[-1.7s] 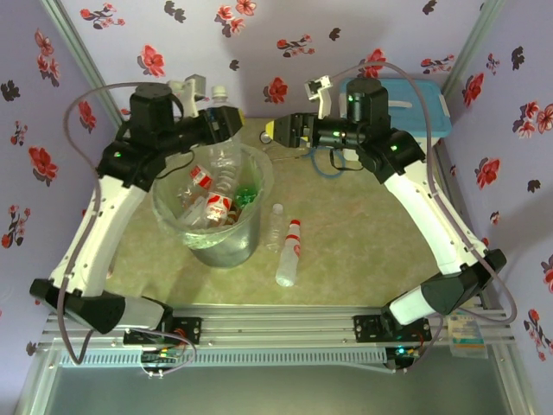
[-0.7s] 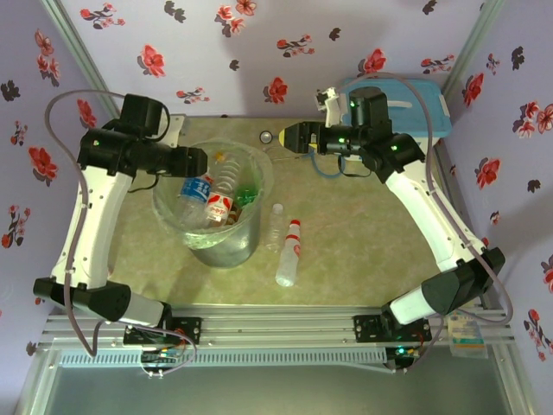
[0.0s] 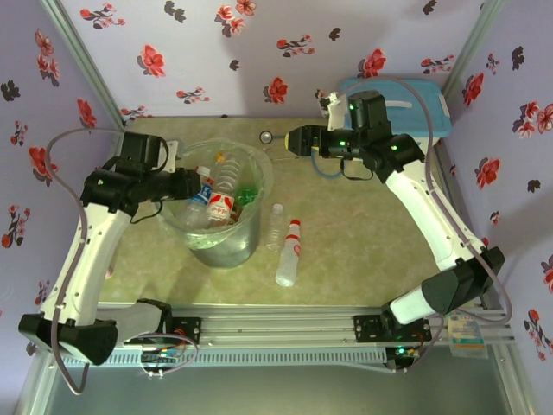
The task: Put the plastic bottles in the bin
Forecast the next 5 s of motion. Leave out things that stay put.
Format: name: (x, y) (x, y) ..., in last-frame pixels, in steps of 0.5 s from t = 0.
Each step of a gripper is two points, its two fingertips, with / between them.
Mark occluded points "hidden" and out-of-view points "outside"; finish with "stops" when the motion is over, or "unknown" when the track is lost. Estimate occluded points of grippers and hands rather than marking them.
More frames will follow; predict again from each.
clear bottle with blue label: (198, 197) (201, 194) (204, 191) (206, 189) (205, 189) (205, 189) (205, 189) (205, 189) (205, 189) (202, 189) (199, 189)
frosted bottle with red cap: (289, 254) (290, 254) (291, 254) (294, 253) (297, 250) (319, 219) (312, 165) (273, 151) (227, 170) (218, 183) (217, 184)
bin with plastic liner: (215, 201) (220, 199) (224, 196) stops
robot's left gripper: (188, 185)/(199, 184) (198, 178)/(206, 176) (197, 176)/(209, 173) (190, 175)/(208, 172) (182, 149)/(203, 146) (177, 145)/(200, 142) (163, 165)/(187, 161) (167, 169)/(191, 163) (166, 161)/(189, 154) (181, 155)/(202, 150) (204, 164)/(218, 160)
robot's right gripper: (288, 141)/(308, 142) (305, 196)/(327, 200) (296, 247)/(316, 250) (286, 257)/(306, 261) (292, 255)/(306, 258) (315, 229)/(326, 232) (321, 171)/(331, 174) (251, 150)/(258, 153) (226, 174)/(243, 178) (229, 178)/(241, 178) (224, 194)/(234, 193)

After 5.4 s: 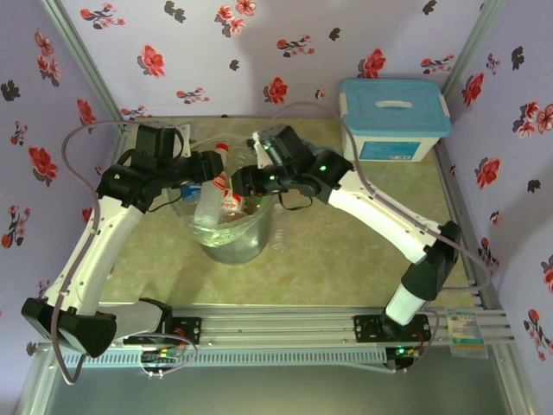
small clear bottle with white cap: (278, 228) (281, 228) (281, 228) (282, 227) (291, 223) (299, 218) (308, 207) (323, 169) (318, 142) (284, 131) (272, 126)
robot's left gripper: (208, 166)/(221, 163) (215, 159)/(229, 157) (221, 159)/(235, 158) (216, 168)/(231, 167) (191, 153)/(210, 150) (183, 154)/(202, 151) (184, 159)/(202, 155) (185, 155)/(204, 150) (174, 156)/(194, 149) (185, 161)/(202, 155) (201, 164)/(218, 158)
robot's right gripper: (235, 185)/(248, 184) (275, 155)/(291, 156) (301, 172)/(317, 175) (295, 215)/(310, 218) (282, 230)/(302, 235) (278, 231)/(297, 236) (299, 228)/(314, 232) (318, 207)/(331, 210) (304, 155)/(318, 155) (255, 155)/(269, 152) (265, 151)/(278, 149)

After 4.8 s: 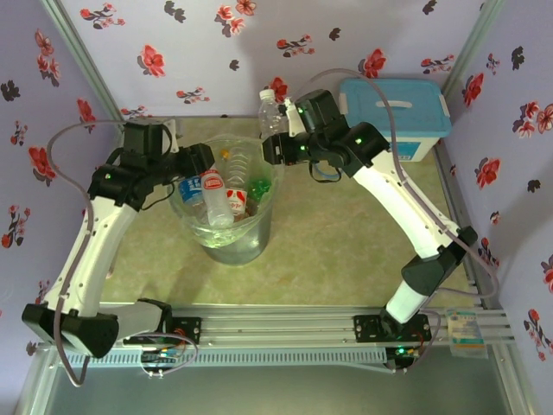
clear bottle with blue label: (194, 193) (199, 195) (203, 199) (203, 199) (203, 199) (203, 200) (202, 201) stops
frosted bottle with red cap: (215, 192) (219, 188) (230, 188) (239, 187) (243, 187) (245, 187) stops
small clear bottle with white cap: (273, 126) (270, 126) (274, 124) (282, 119) (256, 125) (224, 154) (214, 171) (213, 175) (211, 179) stops
robot's left gripper: (194, 161)/(211, 155) (210, 166)/(227, 160) (223, 156)/(241, 151) (233, 150)/(252, 146) (205, 141)/(226, 135) (177, 143)/(196, 136) (187, 148)/(204, 141) (203, 163)/(215, 159) (198, 163)/(210, 159) (189, 151)/(205, 145) (137, 173)/(155, 158)
robot's right gripper: (266, 152)/(279, 150) (263, 152)/(276, 150) (266, 149)/(279, 147) (272, 146)/(285, 144) (259, 147)/(272, 144) (209, 181)/(224, 175) (212, 174)/(232, 166) (255, 155)/(271, 151) (253, 173)/(267, 169) (253, 166)/(269, 162) (317, 146)/(334, 147)

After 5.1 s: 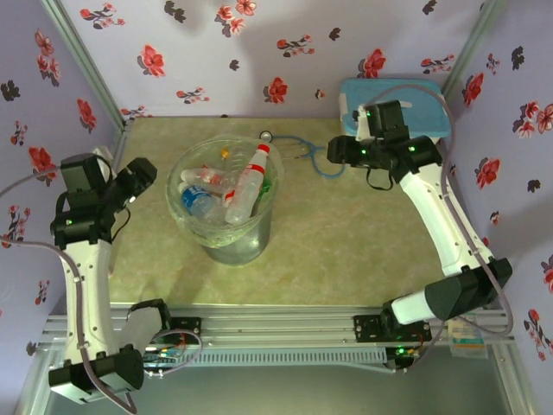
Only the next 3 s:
robot's left gripper: (131, 184)/(149, 167) (129, 220)/(155, 201) (131, 218)/(158, 202) (134, 215)/(160, 201) (135, 199)/(163, 189) (147, 197)/(177, 192) (144, 196)/(174, 189)
robot's right gripper: (331, 151)/(351, 153) (361, 187)/(392, 189) (368, 192)/(399, 195) (367, 186)/(397, 189) (371, 189)/(400, 194) stops

